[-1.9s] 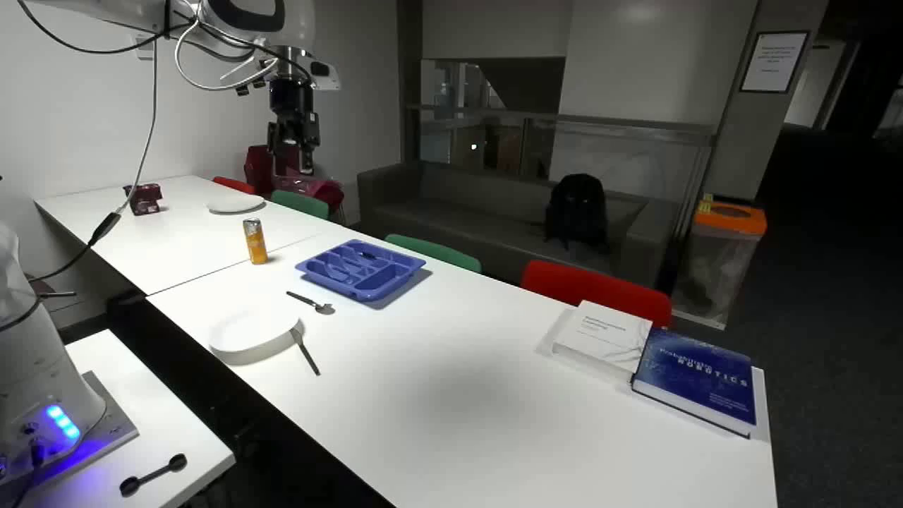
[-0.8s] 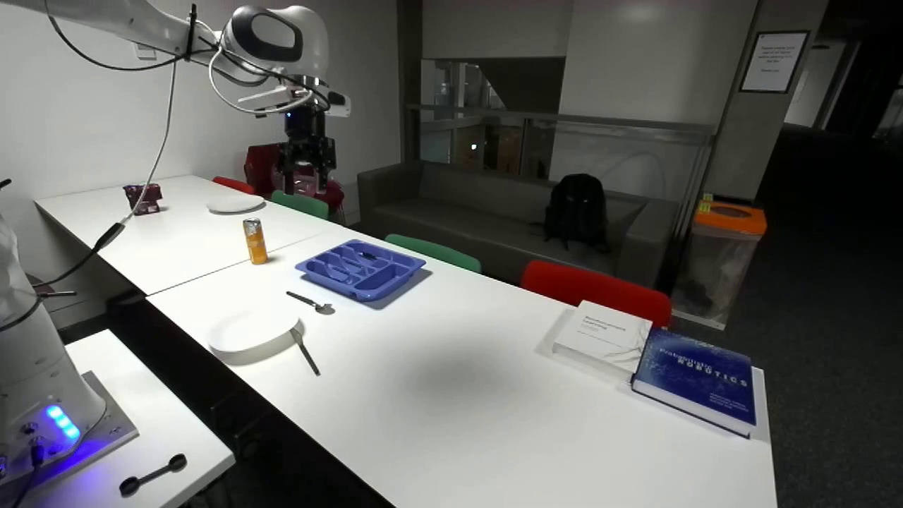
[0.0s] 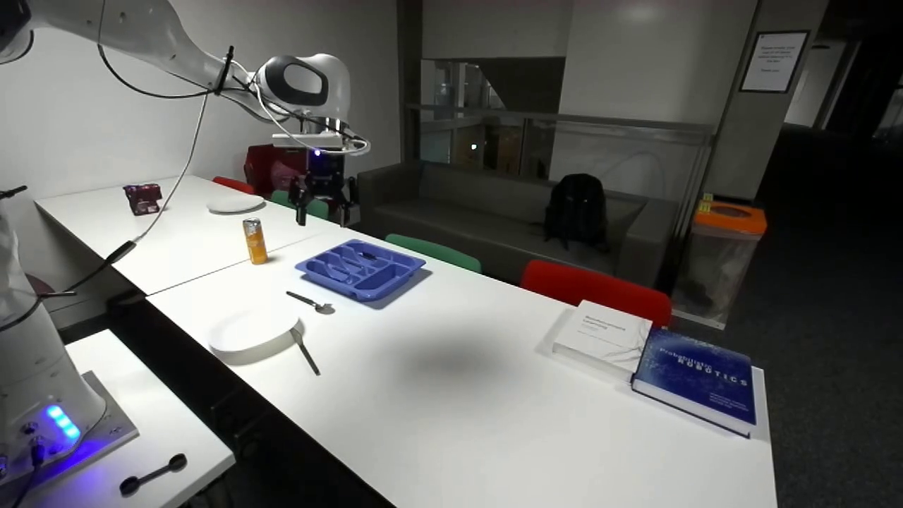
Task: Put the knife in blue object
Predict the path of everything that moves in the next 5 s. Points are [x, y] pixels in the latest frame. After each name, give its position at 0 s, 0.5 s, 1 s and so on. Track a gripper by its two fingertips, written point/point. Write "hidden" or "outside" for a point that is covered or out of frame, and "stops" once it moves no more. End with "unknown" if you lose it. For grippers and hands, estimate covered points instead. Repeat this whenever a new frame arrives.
gripper: [344, 228]/[305, 228] [362, 235]/[324, 240] [357, 268]/[318, 273] [345, 283]/[304, 286] [343, 285]/[304, 286] [347, 309]/[310, 311] [339, 336]/[301, 336] [341, 341]/[304, 345] [339, 349]/[301, 356] stops

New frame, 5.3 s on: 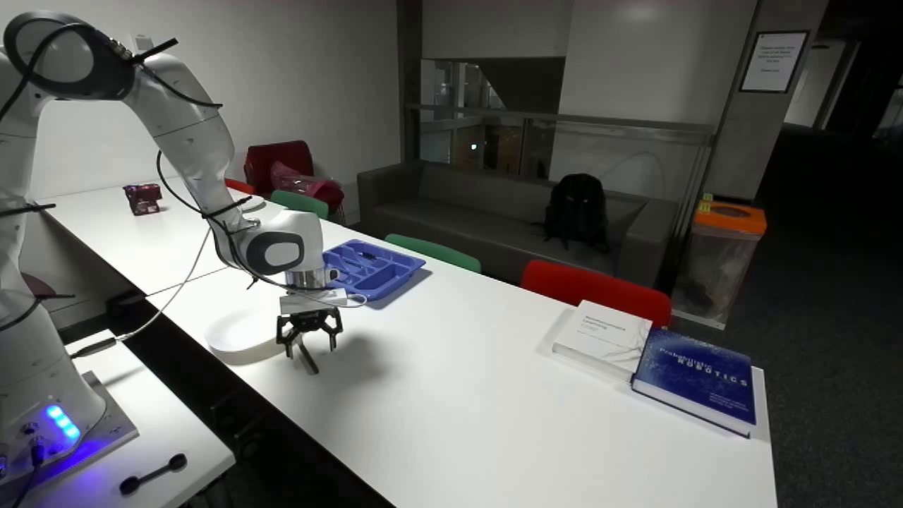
black-handled knife: [305, 351] [305, 351] [305, 351] [305, 351] [309, 347] [315, 346] stops
gripper: [332, 350]/[295, 358] [330, 350]/[293, 358] [329, 353]/[293, 361] [322, 358]/[305, 361] [315, 360]/[314, 360] [317, 357]/[317, 357] [320, 338]/[319, 338] [331, 327]/[309, 334] [337, 328]/[301, 342] [340, 330]/[306, 345] [337, 338]/[302, 353]

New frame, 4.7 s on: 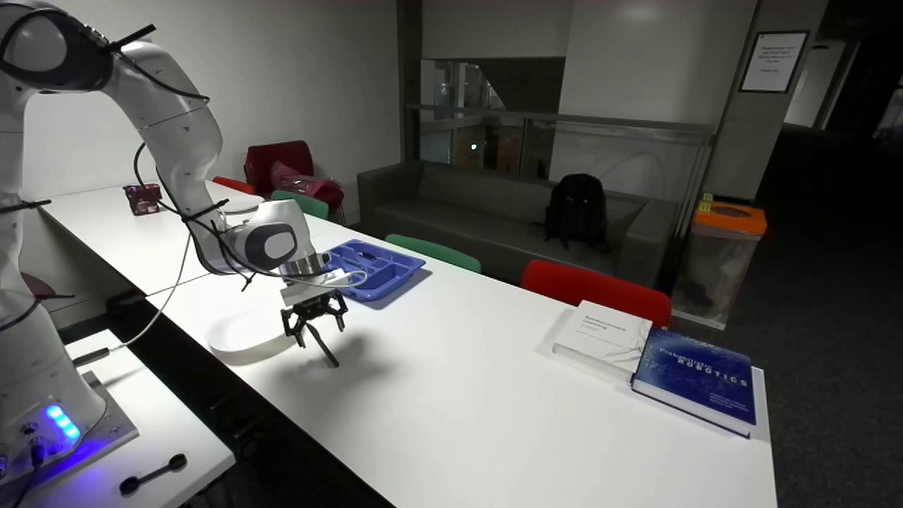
black-handled knife: [322, 344] [322, 344] [322, 344] [322, 344] [322, 344] [322, 344] [322, 344] [325, 344] [329, 343] [332, 336] [337, 314]
gripper: [341, 331]/[307, 346] [336, 340]/[301, 354] [336, 339]/[300, 352] [337, 339]/[302, 352] [342, 343]/[306, 354] [345, 345]/[309, 356] [344, 349]/[309, 360] [342, 351]/[321, 357] [337, 352]/[332, 354] [337, 352]/[333, 353] [345, 322]/[341, 323]

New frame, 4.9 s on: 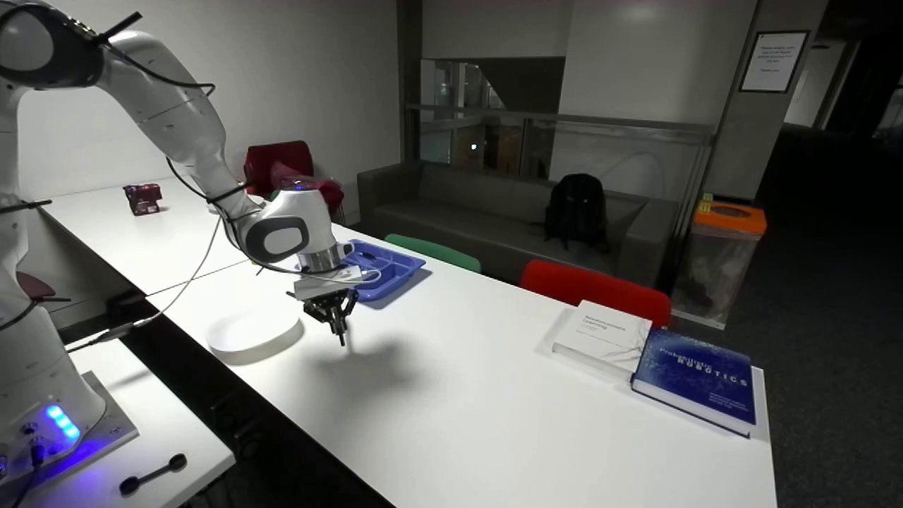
black-handled knife: [339, 322] [333, 295] [322, 282] [320, 282] [325, 285] [330, 289] [328, 287] [327, 286] [326, 283] [333, 271] [342, 257]
gripper: [344, 333]/[339, 335] [341, 300]/[337, 301] [323, 290]/[319, 290] [323, 291]/[318, 291] [329, 284]/[325, 283] [330, 292]/[327, 291] [317, 296]/[314, 294] [318, 296]/[315, 295] [314, 293]/[312, 291] [320, 274]/[319, 272] [326, 266]/[326, 264]

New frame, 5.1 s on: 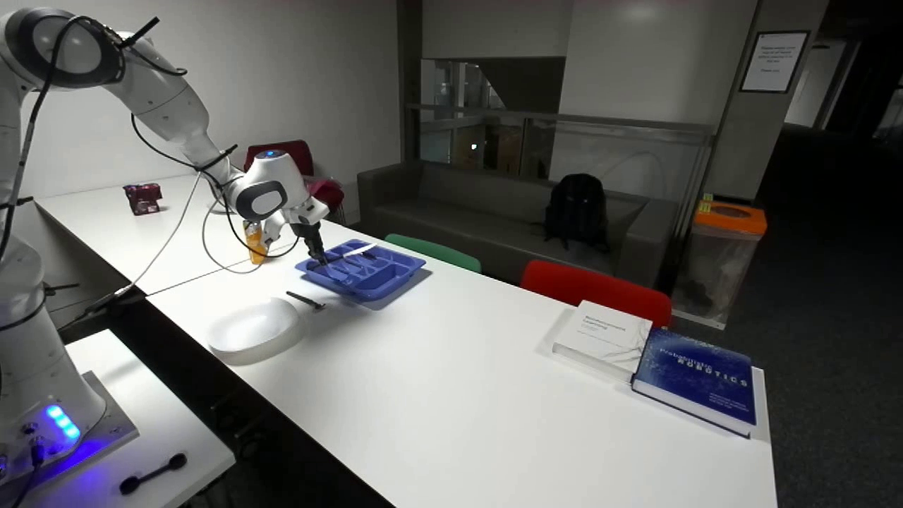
black-handled knife: [343, 255] [343, 251] [344, 246] [347, 241] [351, 239] [343, 238] [334, 232] [335, 229] [340, 229] [344, 230] [349, 233]
gripper: [326, 265]/[326, 263] [324, 254]/[324, 252] [324, 255]/[324, 253] [331, 247]/[331, 244] [338, 244]/[339, 241] [330, 240]/[332, 238] [324, 235]/[326, 232] [330, 231]/[332, 229] [333, 236]/[335, 234] [336, 237]/[338, 235] [344, 234]/[346, 232]

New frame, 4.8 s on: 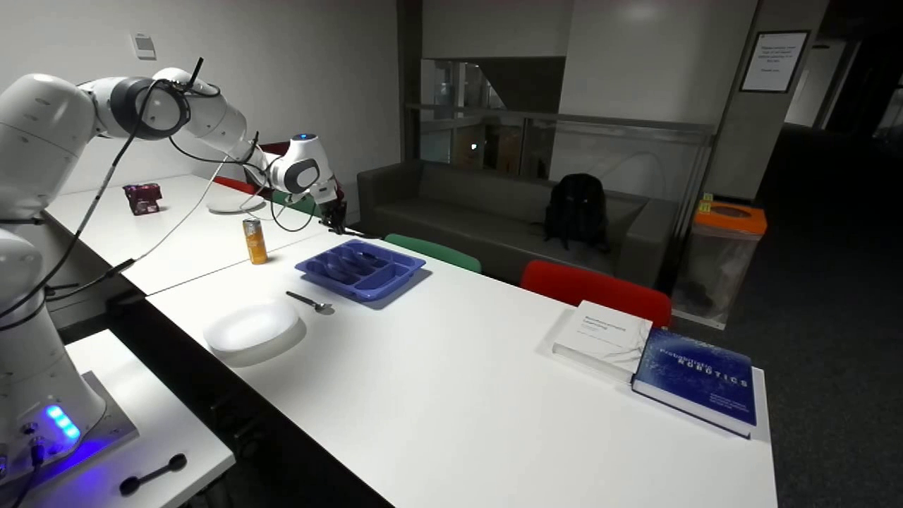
black-handled knife: [347, 230] [351, 237] [356, 244] [356, 248] [356, 250] [356, 250] [357, 251] [358, 255] stops
gripper: [341, 234]/[343, 232] [345, 236]/[347, 234] [345, 242]/[347, 240] [345, 246]/[347, 244] [346, 247]/[348, 245] [347, 248]/[349, 246] [348, 249]/[350, 247] [349, 253]/[351, 251] [347, 258]/[352, 253] [343, 258]/[357, 246] [342, 246]/[356, 232]

